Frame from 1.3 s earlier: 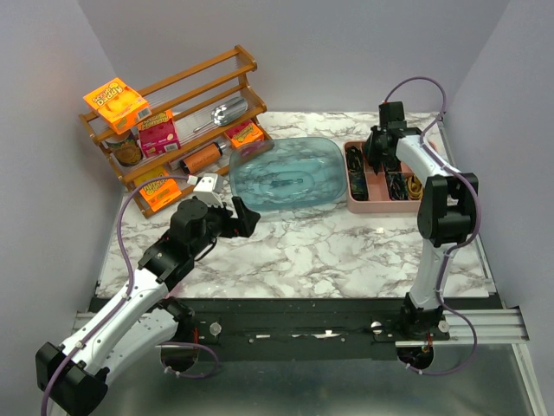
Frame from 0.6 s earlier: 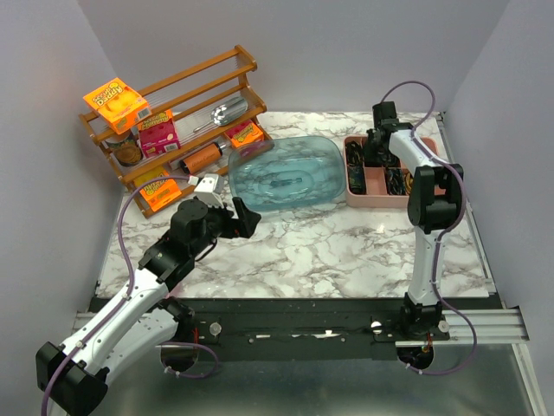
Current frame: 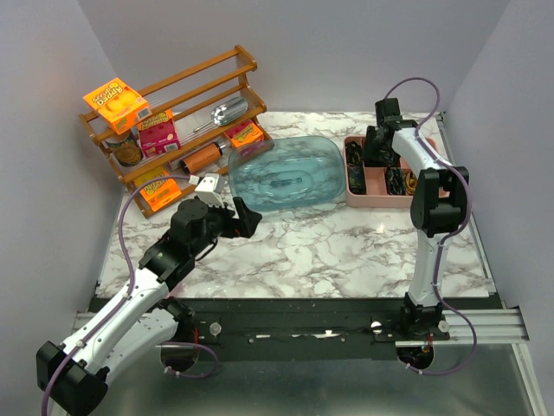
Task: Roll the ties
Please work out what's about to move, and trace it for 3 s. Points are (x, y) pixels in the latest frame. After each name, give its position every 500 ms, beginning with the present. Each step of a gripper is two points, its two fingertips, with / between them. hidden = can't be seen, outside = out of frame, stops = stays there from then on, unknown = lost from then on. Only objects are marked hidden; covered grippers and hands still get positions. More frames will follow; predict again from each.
robot's left gripper: (236, 212)/(260, 215) (236, 212)/(261, 215) (236, 212)/(261, 216) (234, 212)/(259, 214) (236, 207)/(262, 207) (238, 187)/(265, 185) (238, 185)/(265, 183)
robot's right gripper: (366, 161)/(379, 163) (360, 154)/(386, 160) (368, 126)/(396, 132) (370, 122)/(398, 126) (358, 155)/(383, 159) (343, 190)/(367, 192) (343, 192)/(367, 193)

